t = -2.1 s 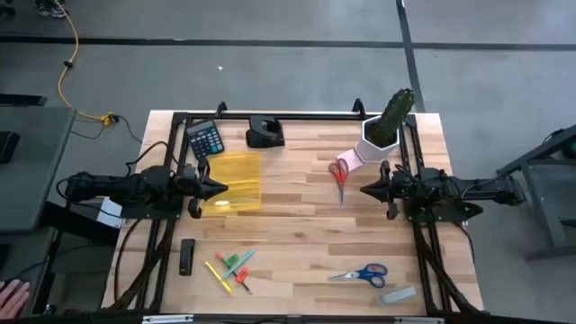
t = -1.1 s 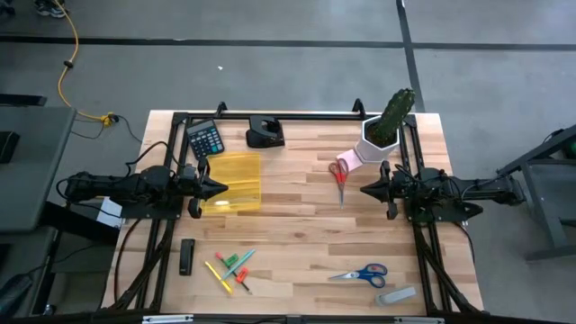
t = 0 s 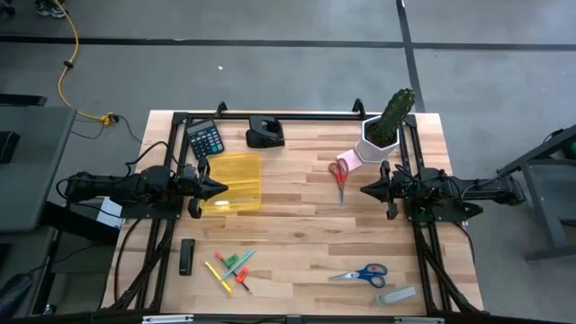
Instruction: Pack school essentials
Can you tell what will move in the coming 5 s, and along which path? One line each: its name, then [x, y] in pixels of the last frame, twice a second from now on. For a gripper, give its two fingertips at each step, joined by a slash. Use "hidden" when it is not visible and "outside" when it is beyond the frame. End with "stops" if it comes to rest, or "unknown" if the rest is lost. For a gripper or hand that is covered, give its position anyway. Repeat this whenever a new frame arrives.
robot's left gripper: [228, 189]/[228, 189] [228, 189]/[228, 189] [228, 189]/[228, 189] [228, 189]/[228, 189] [228, 189]/[228, 189] [228, 189]/[228, 189] [228, 187]/[228, 187] [234, 168]/[234, 168] [255, 167]/[255, 167] [247, 163]/[247, 163] [236, 156]/[236, 156]
robot's right gripper: [359, 190]/[359, 190] [359, 190]/[359, 190] [359, 190]/[359, 190] [359, 190]/[359, 190] [359, 190]/[359, 190] [359, 190]/[359, 190] [359, 190]/[359, 190] [359, 190]/[359, 190] [359, 190]/[359, 190] [394, 138]/[394, 138] [345, 151]/[345, 151]

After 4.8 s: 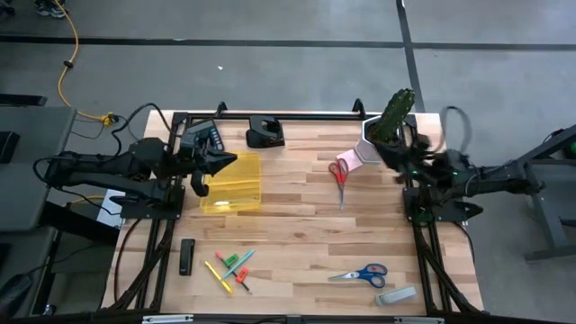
robot's right gripper: [369, 142]/[369, 142] [335, 162]/[335, 162] [335, 163]/[335, 163] [334, 170]/[340, 164] [332, 168]/[338, 164] [333, 168]/[338, 163] [332, 170]/[337, 164] [333, 170]/[336, 164] [334, 171]/[337, 165] stops

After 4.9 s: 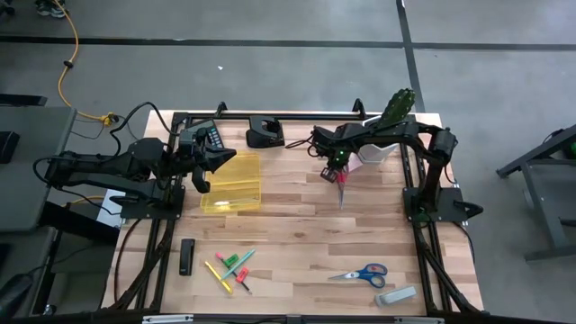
small pink eraser: [342, 168] hidden hidden [301, 165] [296, 168] [294, 168] [293, 168] [294, 168] [260, 162] [240, 161] hidden
robot's left gripper: [236, 152]/[236, 152] [236, 152]/[236, 152] [246, 156]/[246, 156] [260, 160]/[260, 161] [283, 164]/[284, 176] [294, 163]/[296, 176] [295, 168]/[295, 172] [294, 171]/[294, 171] [263, 161]/[263, 161] [236, 162]/[236, 162] [244, 166]/[244, 166]
robot's right gripper: [335, 169]/[335, 169] [331, 156]/[331, 156] [311, 164]/[311, 164] [303, 162]/[303, 162] [295, 170]/[295, 170] [295, 170]/[295, 170] [295, 170]/[295, 170] [295, 171]/[295, 170] [315, 163]/[316, 152] [329, 157]/[329, 144] [327, 157]/[328, 145]

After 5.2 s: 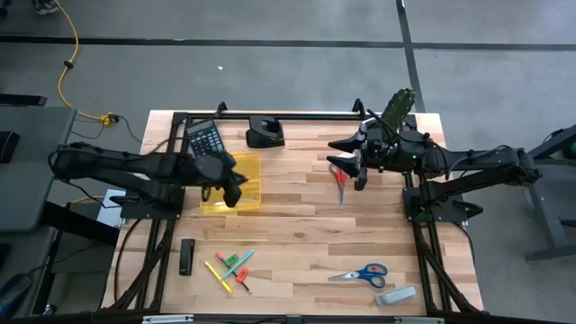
robot's left gripper: [247, 182]/[247, 182] [253, 198]/[253, 198] [254, 199]/[255, 200] [253, 194]/[256, 199] [241, 140]/[241, 149] [226, 138]/[224, 148] stops
robot's right gripper: [326, 158]/[328, 146] [326, 159]/[328, 147] [326, 159]/[328, 147] [326, 159]/[328, 148] [326, 158]/[328, 147] [326, 158]/[328, 147] [325, 158]/[330, 152] [337, 186]/[347, 183] [337, 184]/[348, 183] [339, 181]/[348, 180] [342, 181]/[346, 180]

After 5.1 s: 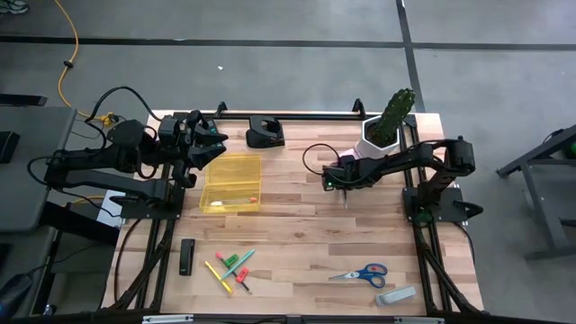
red-handled scissors: [342, 178] [323, 179] [310, 172] [300, 164] [301, 158] [302, 153] [303, 153] [305, 155] [306, 161] [289, 172] [272, 165]
robot's left gripper: [228, 137]/[226, 147] [231, 140]/[230, 150] [238, 148]/[237, 157] [257, 155]/[256, 163] [281, 158]/[282, 165] [294, 151]/[296, 158] [302, 149]/[305, 156] [305, 153]/[307, 162] [306, 156]/[307, 165] [308, 173]/[309, 180] [254, 133]/[255, 139]
robot's right gripper: [342, 182]/[346, 181] [331, 187]/[335, 185] [301, 175]/[302, 171] [300, 173]/[300, 169] [301, 165]/[302, 161] [302, 160]/[304, 156] [303, 160]/[304, 157] [302, 162]/[304, 158] [302, 164]/[303, 160] [303, 162]/[304, 159] [302, 159]/[303, 157]

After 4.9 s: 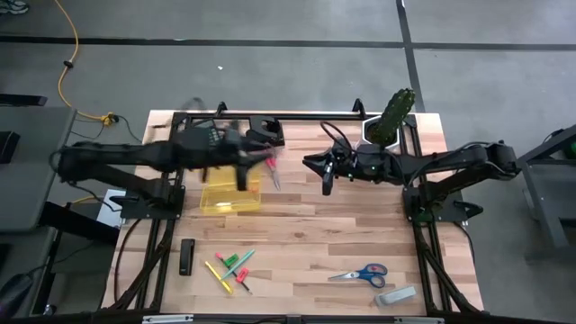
red-handled scissors: [272, 165] [273, 167] [273, 167] [273, 167] [273, 167] [273, 167] [273, 167] [275, 166] [281, 166] [287, 165] [278, 149]
robot's left gripper: [268, 143]/[269, 149] [248, 139]/[250, 145] [251, 144]/[252, 150] [258, 138]/[260, 143] [282, 137]/[286, 141] [280, 155]/[289, 160] [278, 158]/[287, 161] [277, 161]/[285, 163] [280, 163]/[282, 164] [293, 163]/[293, 163] [294, 136]/[294, 136]
robot's right gripper: [303, 161]/[304, 159] [289, 155]/[294, 148] [283, 164]/[291, 159] [314, 150]/[320, 142] [331, 155]/[335, 150] stops

